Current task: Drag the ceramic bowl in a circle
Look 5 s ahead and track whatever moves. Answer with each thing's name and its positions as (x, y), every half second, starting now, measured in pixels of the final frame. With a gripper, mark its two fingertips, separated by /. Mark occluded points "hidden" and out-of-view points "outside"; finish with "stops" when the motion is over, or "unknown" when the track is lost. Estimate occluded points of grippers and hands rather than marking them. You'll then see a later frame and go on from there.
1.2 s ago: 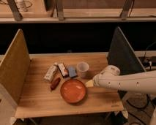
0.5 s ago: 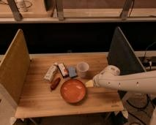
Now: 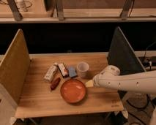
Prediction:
orange ceramic bowl: (73, 91) (73, 91) (73, 91) (73, 91) (73, 91) (73, 91) (75, 90) (76, 89) (74, 89) (70, 90) (71, 91)
robot's right gripper: (87, 85)/(101, 80) (87, 85)/(101, 80) (83, 88)/(96, 81) (79, 91)/(91, 83) (77, 93)/(88, 85) (78, 90)/(84, 85) (80, 88)/(81, 88) (86, 84)/(86, 83) (82, 81)/(82, 80) (76, 83)/(76, 82) (82, 85)/(83, 85)

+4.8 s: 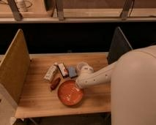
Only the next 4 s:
orange ceramic bowl: (70, 93) (72, 88) (75, 83) (75, 85) (74, 90) (76, 93) (82, 87) (74, 84) (72, 88)
translucent plastic cup: (83, 70) (83, 68) (83, 67) stops
robot's right gripper: (78, 86)/(79, 85) (87, 81)/(88, 81) (87, 74)/(88, 73) (77, 77)/(78, 76) (75, 82)/(76, 82) (85, 86)/(86, 85) (90, 80)/(91, 80) (80, 77)/(83, 75) (76, 85)/(85, 78)

